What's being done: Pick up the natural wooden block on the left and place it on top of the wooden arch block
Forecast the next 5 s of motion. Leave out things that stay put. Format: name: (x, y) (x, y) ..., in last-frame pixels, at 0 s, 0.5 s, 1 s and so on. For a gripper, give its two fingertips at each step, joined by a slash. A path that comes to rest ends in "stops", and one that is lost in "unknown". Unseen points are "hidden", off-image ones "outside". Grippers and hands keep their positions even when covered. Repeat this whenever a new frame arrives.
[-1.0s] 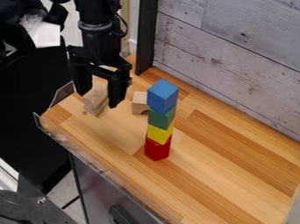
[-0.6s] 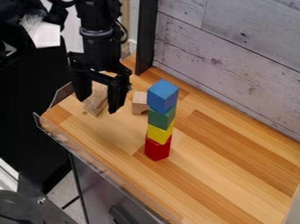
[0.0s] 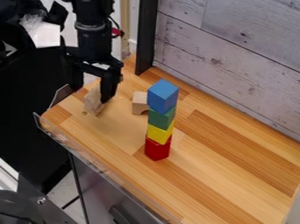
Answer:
natural wooden block: (97, 98) (97, 98) (97, 98) (98, 98) (98, 94) (101, 85) (109, 82) (119, 87) (129, 88) (145, 87) (147, 87)
black robot gripper: (76, 90)/(105, 101) (83, 98)/(110, 108) (85, 96)/(110, 104) (86, 97)/(105, 103) (86, 92)/(105, 97) (88, 81)/(105, 88) (98, 76)/(110, 85) (110, 80)/(117, 90) (122, 81)/(126, 92) (141, 80)/(143, 91) (143, 79)/(144, 90)

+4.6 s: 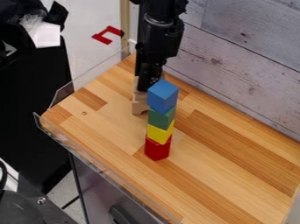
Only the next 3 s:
natural wooden block: (148, 87) (147, 86) (145, 86) (142, 87) (139, 88) (140, 93) (142, 95)
black robot gripper: (144, 80)/(146, 91) (143, 79)/(144, 90) (141, 78)/(141, 89) (138, 79)/(139, 90) (135, 81)/(135, 92) (136, 85)/(137, 97) (139, 89)/(139, 100)

